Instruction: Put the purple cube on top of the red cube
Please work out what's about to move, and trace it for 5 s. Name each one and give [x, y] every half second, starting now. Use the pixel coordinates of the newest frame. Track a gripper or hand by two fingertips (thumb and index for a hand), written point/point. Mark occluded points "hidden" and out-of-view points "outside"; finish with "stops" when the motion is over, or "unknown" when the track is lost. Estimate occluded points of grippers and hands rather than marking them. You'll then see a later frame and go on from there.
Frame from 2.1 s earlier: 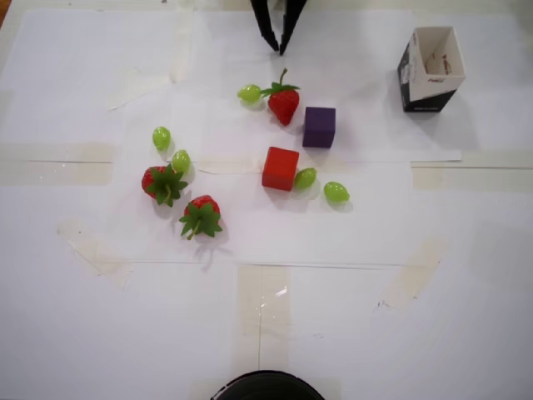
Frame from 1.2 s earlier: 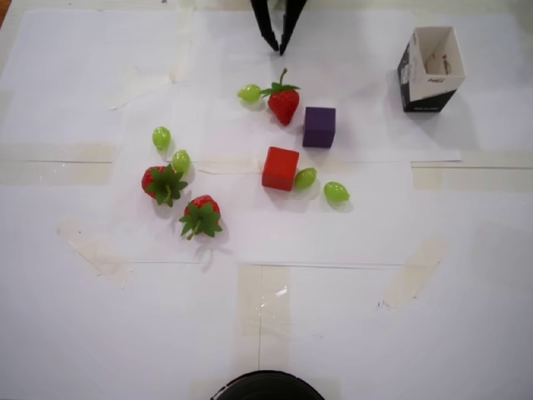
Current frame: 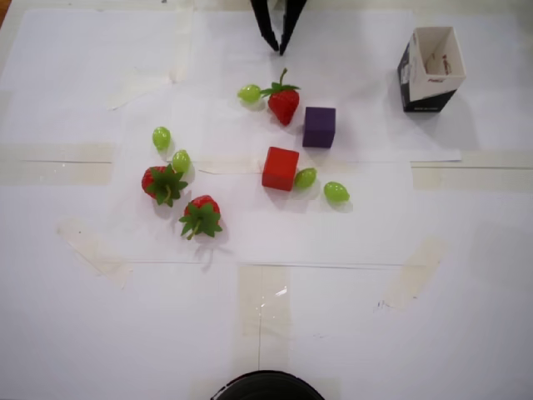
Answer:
black robot gripper: [277, 51]/[281, 55] [275, 45]/[280, 50] [267, 23]/[272, 28] outside outside [356, 30]/[364, 34] [337, 53]/[359, 56] [313, 81]/[352, 83] [289, 109]/[345, 110] [284, 126]/[342, 126] [288, 137]/[340, 136]

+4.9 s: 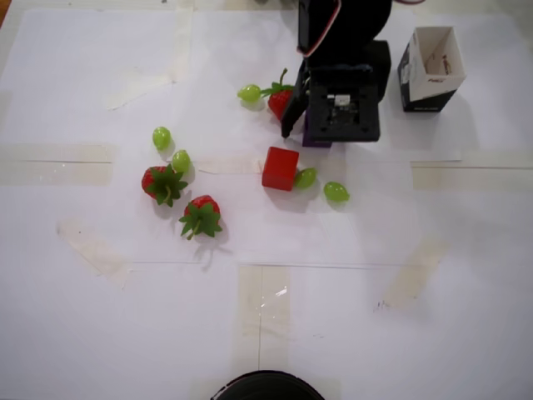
purple cube: [319, 127] [319, 127] [326, 125] hidden hidden [316, 101] [301, 130] hidden hidden hidden [280, 152]
black robot gripper: [285, 137]/[341, 136] [298, 140]/[340, 136] [306, 133]/[342, 132] [302, 124]/[341, 122] [297, 114]/[339, 112] [293, 108]/[337, 107] [277, 140]/[318, 142] [265, 158]/[304, 162] [263, 158]/[301, 161] [261, 157]/[298, 160] [246, 160]/[300, 162]

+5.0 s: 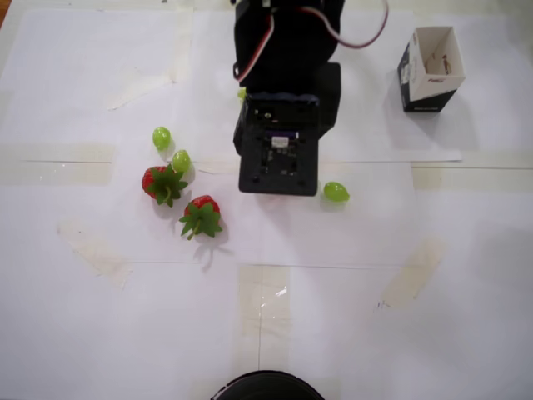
purple cube: [280, 152] [280, 152] [280, 152] [280, 152] [280, 152] [280, 152] [278, 154] [271, 162] [268, 172] stops
red cube: hidden hidden [278, 168] [278, 168] [278, 168] [278, 168] [276, 168] hidden [292, 140] [320, 117] [321, 117]
black robot gripper: [246, 160]/[300, 162] [224, 153]/[310, 157] [236, 130]/[329, 132] [295, 58]/[361, 55] [283, 34]/[290, 38] [277, 56]/[285, 60] [275, 51]/[295, 51] [276, 44]/[298, 45] [278, 53]/[296, 55] [285, 67]/[291, 71] [282, 66]/[287, 70]
human hand: outside outside outside outside outside outside [295, 150]/[262, 200] [295, 146]/[260, 184] [310, 128]/[254, 161] [353, 84]/[316, 131] outside

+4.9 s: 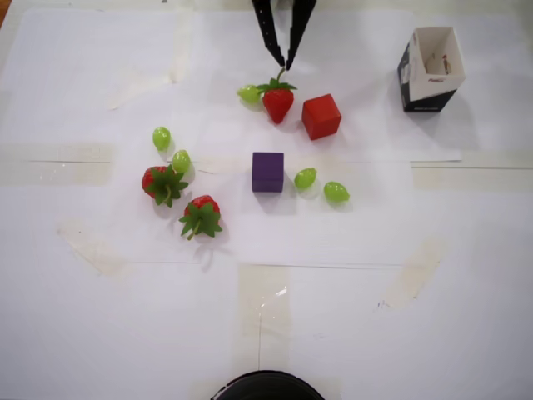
purple cube: [268, 172] [268, 172] [268, 172] [268, 172] [268, 172] [268, 172] [268, 172] [268, 172] [268, 172] [268, 172] [283, 149]
black robot gripper: [282, 66]/[287, 70] outside outside [237, 97]/[252, 100] [229, 137]/[264, 136] [225, 165]/[278, 161] [228, 170]/[284, 165] [231, 178]/[289, 171] [237, 185]/[290, 176] [246, 181]/[288, 175] [263, 159]/[301, 150]

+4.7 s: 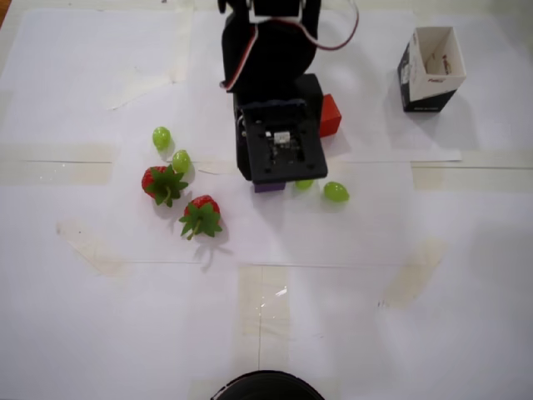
purple cube: [268, 172] [292, 134] [317, 96] [327, 88] [330, 97] stops
black robot gripper: [250, 180]/[286, 175] [272, 145]/[310, 134] [295, 109]/[334, 93] [305, 102]/[345, 83] [308, 108]/[348, 92] [298, 113]/[351, 100] [293, 87]/[362, 76] [296, 43]/[360, 35] [296, 26]/[303, 30] [282, 66]/[288, 70] [280, 63]/[285, 67]

